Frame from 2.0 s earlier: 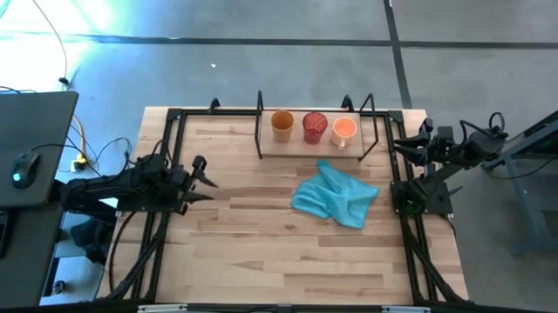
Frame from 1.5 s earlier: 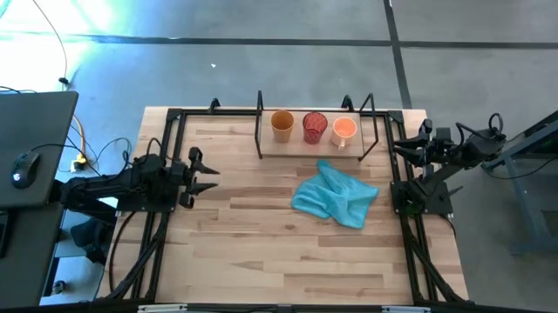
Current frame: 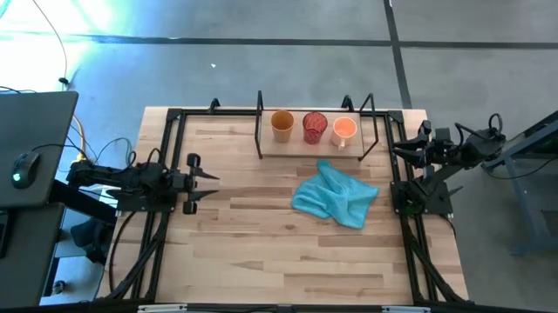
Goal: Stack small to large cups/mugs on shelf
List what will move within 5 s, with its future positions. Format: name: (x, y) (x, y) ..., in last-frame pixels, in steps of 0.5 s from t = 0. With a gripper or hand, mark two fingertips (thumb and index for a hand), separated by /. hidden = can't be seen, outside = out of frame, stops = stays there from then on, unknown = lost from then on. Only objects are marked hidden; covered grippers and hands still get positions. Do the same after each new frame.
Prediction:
robot's right gripper: (392, 151)/(392, 146) (392, 151)/(392, 146) (392, 149)/(392, 145) (392, 150)/(392, 145) (392, 150)/(392, 146) (375, 171)/(374, 166) (386, 169)/(385, 163) (395, 159)/(395, 153) (384, 171)/(383, 166) (375, 176)/(374, 171) (372, 175)/(371, 171)

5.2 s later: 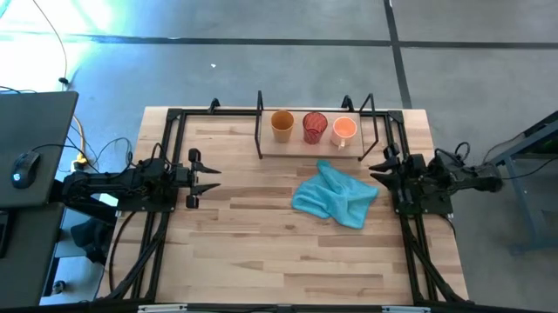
robot's right gripper: (371, 174)/(370, 169) (365, 177)/(365, 172) (364, 177)/(363, 175) (356, 176)/(356, 175) (353, 176)/(353, 175) (351, 182)/(350, 181) stops

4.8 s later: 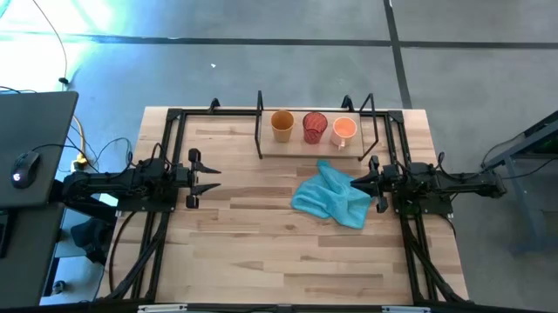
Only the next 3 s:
human hand: outside outside outside outside (1, 193)/(5, 185) (3, 181)/(10, 172) (6, 169)/(15, 159)

